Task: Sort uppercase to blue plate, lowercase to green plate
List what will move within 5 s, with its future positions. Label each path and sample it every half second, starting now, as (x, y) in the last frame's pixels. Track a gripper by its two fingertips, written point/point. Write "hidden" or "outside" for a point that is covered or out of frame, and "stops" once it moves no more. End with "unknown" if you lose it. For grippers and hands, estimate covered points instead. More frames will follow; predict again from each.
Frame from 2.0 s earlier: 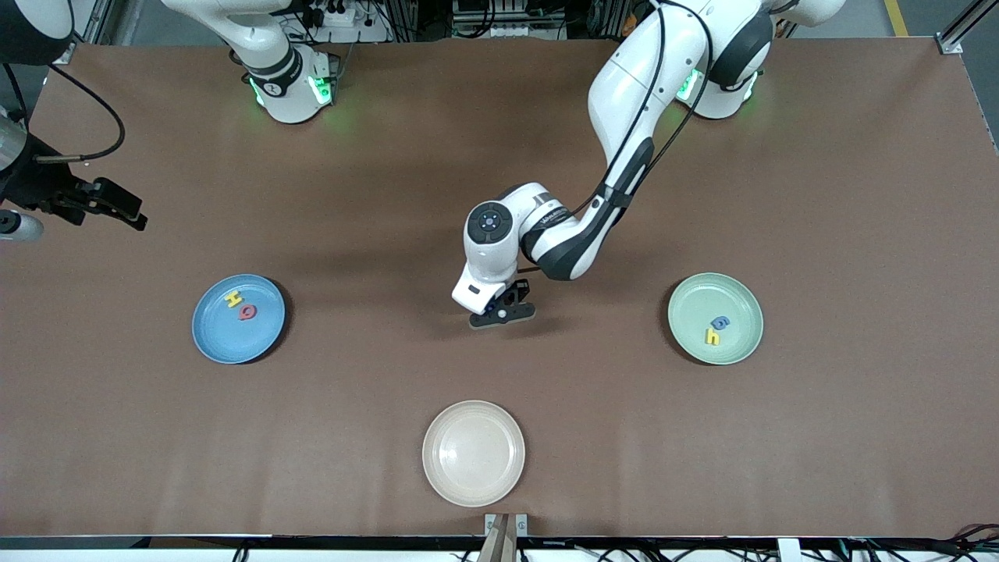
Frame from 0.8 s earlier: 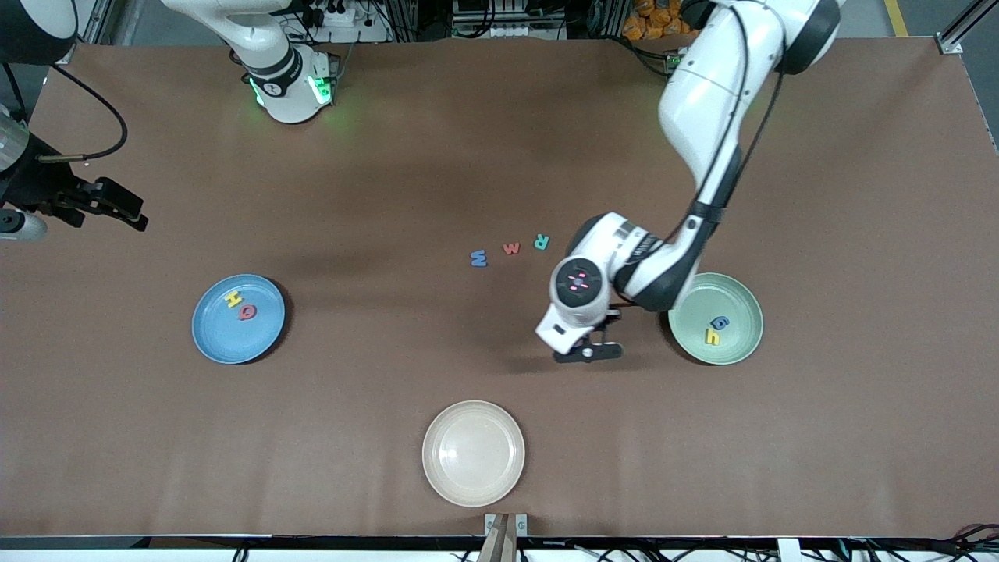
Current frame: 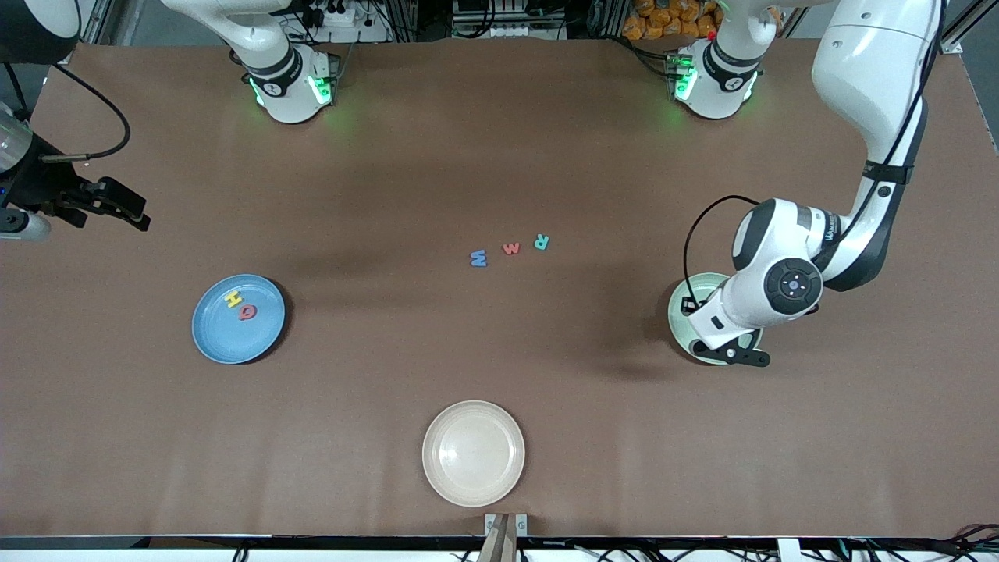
robot's left gripper: (693, 316)/(713, 319) (681, 309)/(715, 317) (675, 305)/(718, 315) (665, 303)/(708, 312) (650, 301)/(694, 309) (647, 301)/(691, 309) (638, 299)/(682, 305) (590, 281)/(634, 283) (559, 265)/(601, 265) (521, 245)/(562, 245) (512, 233)/(551, 233)
robot's right gripper: (87, 222)/(146, 226) (89, 222)/(147, 225) (91, 223)/(150, 225) (93, 223)/(152, 225) (96, 224)/(155, 225) (93, 230)/(153, 231) (95, 234)/(155, 235) (94, 234)/(155, 235) (96, 236)/(156, 236) (142, 246)/(199, 244) (207, 259)/(259, 253)

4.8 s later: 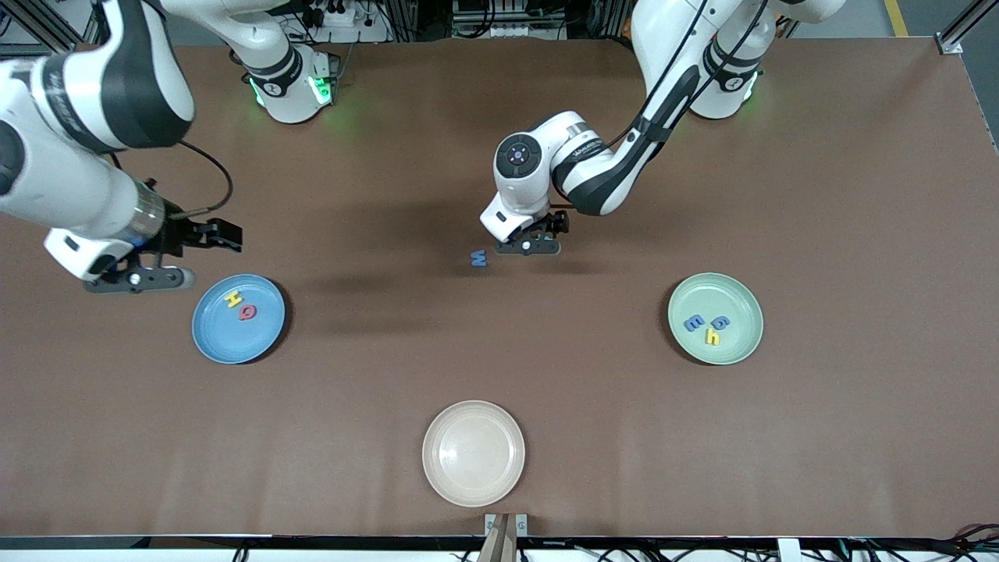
robot's left gripper: (512, 234)/(552, 234) (504, 233)/(542, 231) (498, 243)/(536, 240) (494, 247)/(532, 243) (493, 249)/(530, 245) (493, 250)/(530, 246) (498, 251)/(519, 249) (504, 257)/(519, 256) (547, 297)/(564, 296) (621, 322)/(638, 322) (676, 324)/(693, 327)
robot's right gripper: (184, 251)/(238, 247) (279, 268)/(328, 258) (330, 269)/(375, 263) (345, 271)/(379, 267) (364, 269)/(391, 265) (383, 268)/(414, 265) (381, 271)/(412, 268) (387, 270)/(418, 267) (420, 269)/(453, 269) (470, 253)/(503, 252) (468, 258)/(499, 256)

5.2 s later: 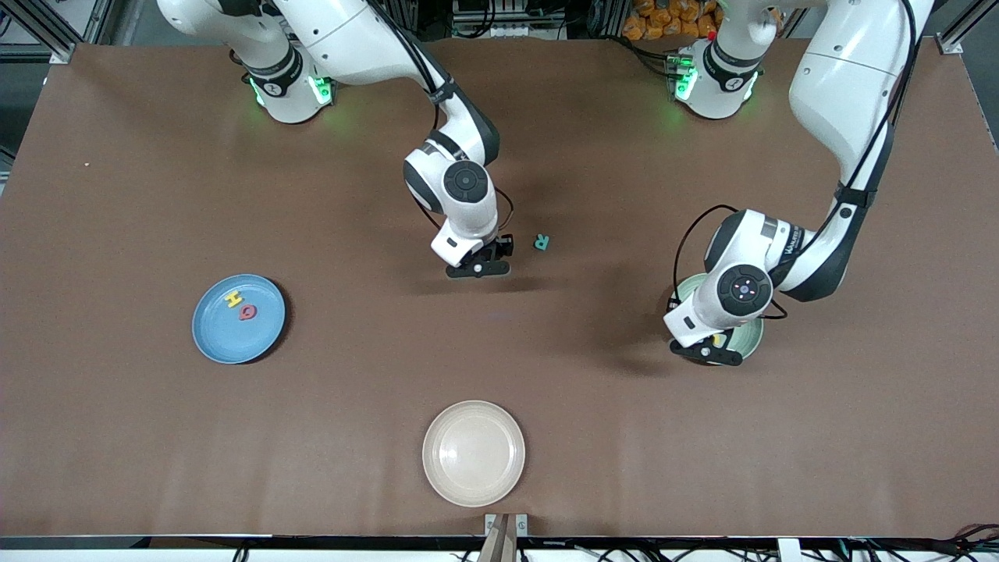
robot's left gripper: (686, 317)/(703, 320) (698, 310)/(716, 313) (704, 300)/(721, 304) (706, 295)/(724, 299) (720, 298)/(738, 302) (719, 297)/(736, 301) (718, 295)/(737, 300) (707, 291)/(751, 302) (709, 294)/(754, 299) (707, 289)/(753, 288) (748, 307)/(796, 308)
robot's right gripper: (466, 260)/(496, 258) (469, 263)/(491, 261) (452, 273)/(467, 272) (361, 292)/(377, 291) (243, 315)/(259, 313) (220, 320)/(253, 315) (222, 326)/(260, 318) (292, 313)/(331, 310) (437, 266)/(475, 271) (509, 235)/(542, 245) (529, 234)/(557, 242)

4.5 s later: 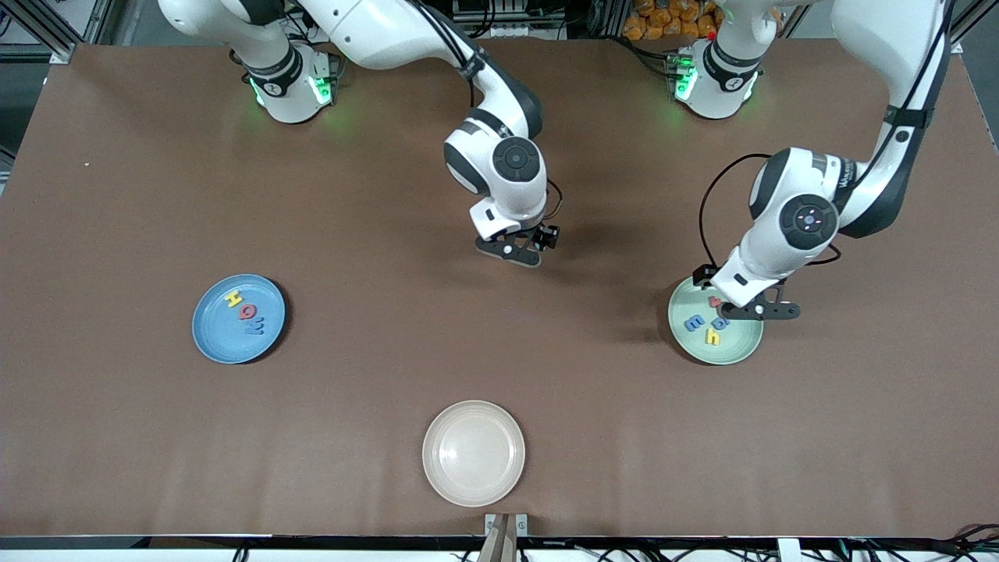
robot's left gripper: (705, 287)/(751, 287) (741, 306)/(789, 307) (778, 285)/(825, 285) (771, 249)/(815, 245) (781, 235)/(827, 231) (806, 261)/(861, 259) (808, 234)/(867, 235) (792, 194)/(857, 203) (796, 211)/(862, 222) (819, 212)/(888, 222) (825, 193)/(895, 202)
robot's right gripper: (508, 236)/(540, 246) (528, 234)/(556, 242) (535, 237)/(559, 243) (536, 248)/(547, 251) (468, 280)/(480, 284) (328, 298)/(342, 301) (247, 313)/(260, 315) (204, 321)/(229, 323) (191, 324)/(222, 325) (107, 295)/(162, 295) (59, 225)/(123, 225)

